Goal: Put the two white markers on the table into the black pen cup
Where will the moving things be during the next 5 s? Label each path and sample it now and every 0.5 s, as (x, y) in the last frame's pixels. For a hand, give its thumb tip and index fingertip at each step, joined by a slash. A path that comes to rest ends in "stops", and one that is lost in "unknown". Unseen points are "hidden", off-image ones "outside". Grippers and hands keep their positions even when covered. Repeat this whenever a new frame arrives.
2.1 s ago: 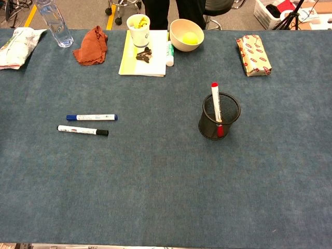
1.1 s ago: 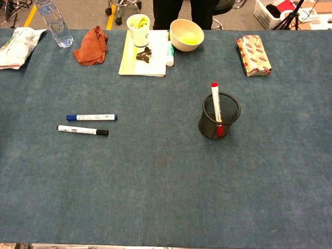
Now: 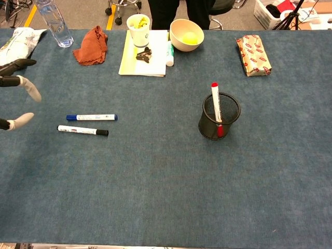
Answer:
left robot hand: (33, 115)/(39, 100) (74, 120)/(85, 102) (85, 129)/(99, 105) (94, 134)/(106, 115) (97, 137)/(107, 122) (100, 138)/(110, 125) (99, 137)/(107, 127) (99, 135)/(104, 127) (98, 135)/(101, 128) (98, 136)/(100, 129) (96, 133)/(99, 126)

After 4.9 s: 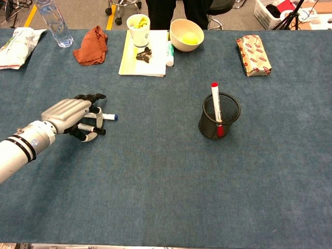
white marker with black cap: (80, 126) (77, 123) (69, 114) (57, 100) (47, 89) (44, 89) (41, 89) (39, 92) (38, 95) (36, 98) (35, 100)
left robot hand: (96, 134)/(99, 127) (95, 130)/(97, 123) (86, 120)/(88, 111) (71, 101)/(72, 91) (59, 87)/(60, 75) (56, 86)/(56, 74) (54, 86)/(53, 74) (52, 89)/(51, 78) (50, 92)/(50, 81) (48, 95)/(48, 84) (47, 96)/(47, 85)
right robot hand: outside outside outside (299, 108)/(304, 44) (279, 120)/(282, 60) (264, 128)/(268, 72) (250, 128)/(252, 74) (235, 135)/(236, 83) (221, 136)/(222, 85) (211, 137)/(211, 86) (210, 136)/(210, 88)

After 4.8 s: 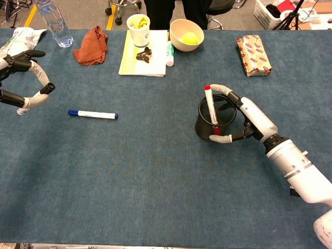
white marker with black cap: (35, 100) (35, 100) (37, 96) (53, 77) (84, 58) (118, 50) (146, 46) (159, 54) (156, 79) (155, 101) (171, 96)
black mesh pen cup: (215, 118) (215, 118) (215, 116) (210, 107) (196, 103) (181, 102) (162, 102) (150, 107) (150, 106) (149, 105) (165, 95)
white marker with red cap: (212, 112) (213, 112) (213, 109) (208, 100) (193, 95) (177, 94) (160, 93) (148, 98) (149, 96) (150, 94) (164, 86)
left robot hand: (47, 96)/(47, 85) (47, 96)/(47, 85) (49, 93)/(49, 81) (64, 73)/(63, 58) (94, 52)/(93, 34) (127, 42)/(126, 21) (156, 35)/(155, 12) (169, 42)/(167, 22) (172, 51)/(178, 28) (174, 60)/(187, 32) (154, 50)/(167, 18)
right robot hand: (210, 137)/(210, 87) (210, 135)/(211, 90) (209, 132)/(212, 90) (204, 125)/(208, 80) (190, 121)/(192, 74) (175, 120)/(176, 74) (158, 120)/(157, 74) (147, 126)/(146, 77) (146, 125)/(145, 76) (145, 124)/(144, 75) (161, 114)/(157, 66)

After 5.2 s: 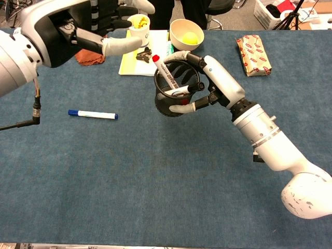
white marker with black cap: (181, 91) (218, 72) (255, 49) (280, 49) (288, 52) (287, 57) (285, 60) (283, 62) (281, 64) (280, 65) (278, 66)
black mesh pen cup: (176, 88) (214, 68) (249, 41) (273, 40) (282, 42) (280, 47) (277, 50) (276, 53) (274, 55) (273, 57) (271, 58)
white marker with red cap: (171, 81) (211, 59) (245, 29) (271, 26) (280, 29) (277, 36) (275, 39) (273, 42) (272, 44) (270, 46) (269, 47)
left robot hand: (141, 42)/(153, 11) (89, 37)/(97, 10) (66, 69)/(70, 48) (84, 103)/(90, 88) (112, 116)/(117, 104) (117, 116)/(121, 104) (113, 117)/(117, 107) (110, 119)/(113, 110) (107, 120)/(109, 112) (106, 120)/(106, 112) (104, 117)/(103, 109)
right robot hand: (170, 108)/(164, 60) (206, 89)/(206, 36) (237, 68)/(244, 1) (259, 68)/(273, 0) (267, 71)/(284, 1) (266, 76)/(283, 4) (264, 78)/(281, 8) (262, 80)/(280, 11) (261, 82)/(278, 14) (260, 83)/(276, 16) (259, 84)/(274, 18)

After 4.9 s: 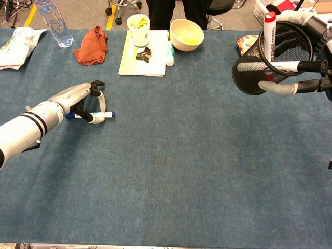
white marker with black cap: (279, 66) (275, 66) (262, 78) (246, 91) (230, 101) (216, 102) (203, 103) (192, 106) (182, 111) (174, 111) (173, 110)
white marker with blue cap: (90, 115) (88, 106) (84, 80) (81, 56) (99, 30) (132, 27) (161, 24) (178, 24) (184, 30) (186, 36) (186, 39)
black mesh pen cup: (272, 58) (269, 58) (256, 71) (241, 86) (226, 96) (212, 99) (199, 100) (187, 104) (177, 109) (169, 110) (167, 109)
white marker with red cap: (269, 47) (266, 47) (252, 60) (238, 78) (222, 88) (209, 90) (196, 92) (184, 96) (174, 101) (165, 100) (163, 99)
left robot hand: (104, 119)/(103, 111) (102, 109)/(101, 101) (99, 82)/(96, 73) (98, 57)/(94, 45) (115, 30)/(110, 15) (149, 22)/(144, 6) (180, 14)/(174, 0) (200, 3)/(194, 0) (204, 6)/(198, 0) (203, 14)/(199, 0) (201, 19)/(197, 4)
right robot hand: (259, 84)/(274, 18) (256, 84)/(271, 17) (245, 95)/(254, 34) (233, 107)/(236, 53) (218, 116)/(218, 67) (204, 117)/(206, 70) (192, 118)/(193, 72) (181, 121)/(180, 76) (171, 128)/(169, 81) (163, 129)/(160, 80) (162, 128)/(158, 79)

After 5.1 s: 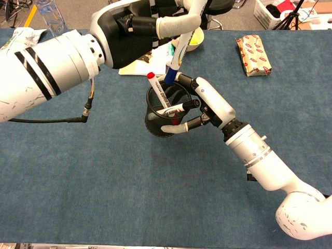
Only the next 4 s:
white marker with black cap: (173, 110) (173, 110) (185, 106) (192, 113) (195, 122) (196, 127) stops
white marker with blue cap: (186, 39) (178, 106) (190, 101) (197, 109) (199, 119) (200, 123) stops
black mesh pen cup: (167, 108) (168, 108) (179, 104) (187, 112) (191, 121) (192, 125) stops
white marker with red cap: (163, 99) (164, 100) (175, 95) (184, 104) (188, 114) (189, 118) stops
left robot hand: (200, 20)/(197, 5) (197, 26)/(204, 11) (179, 26)/(187, 10) (155, 39)/(161, 24) (146, 46)/(152, 31) (144, 47)/(149, 33) (129, 40)/(135, 25) (81, 43)/(84, 23) (36, 72)/(37, 54)
right robot hand: (162, 128)/(158, 79) (162, 128)/(158, 79) (173, 123)/(170, 75) (182, 130)/(179, 85) (187, 138)/(182, 96) (191, 145)/(185, 89) (204, 136)/(199, 65) (266, 105)/(269, 9) outside

